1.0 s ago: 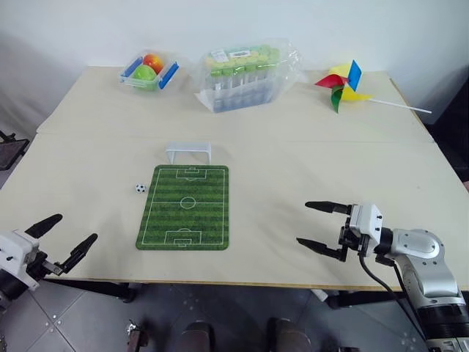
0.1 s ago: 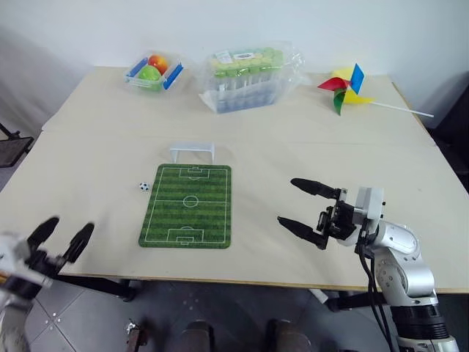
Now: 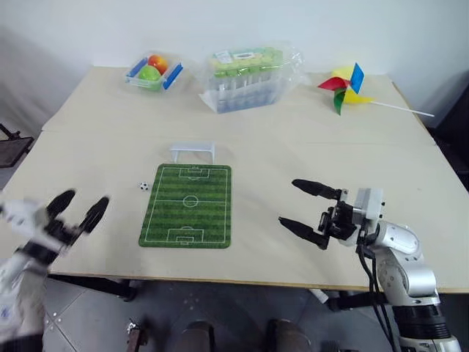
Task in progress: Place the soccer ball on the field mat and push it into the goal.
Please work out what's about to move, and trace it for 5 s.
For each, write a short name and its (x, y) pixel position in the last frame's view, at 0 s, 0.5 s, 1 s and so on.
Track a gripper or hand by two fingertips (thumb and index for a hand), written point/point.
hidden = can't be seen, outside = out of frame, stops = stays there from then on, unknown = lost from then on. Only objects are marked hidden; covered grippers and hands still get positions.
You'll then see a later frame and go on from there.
small black and white soccer ball: (144, 186) (131, 191) (134, 187) (136, 193) (181, 237) (183, 232) (184, 232) (183, 231) (184, 231) (185, 230) (185, 198)
left gripper: (74, 191)/(108, 198) (124, 174)/(148, 182) (130, 183)/(144, 189) (139, 188)/(146, 197) (186, 232)/(187, 244) (188, 225)/(190, 241) (188, 221)/(189, 248) (142, 235)/(147, 263) (149, 264)/(152, 274) (177, 256)/(179, 261) (195, 202)/(196, 206)
right gripper: (292, 182)/(278, 218) (286, 182)/(272, 218) (288, 183)/(272, 218) (294, 197)/(283, 235) (296, 234)/(298, 280) (295, 230)/(294, 275) (294, 231)/(293, 275) (296, 223)/(294, 267) (297, 218)/(294, 263) (294, 224)/(290, 267) (298, 218)/(287, 258)
human hand: outside outside outside outside outside outside outside outside outside (346, 330)/(338, 312) (276, 287)/(262, 276)

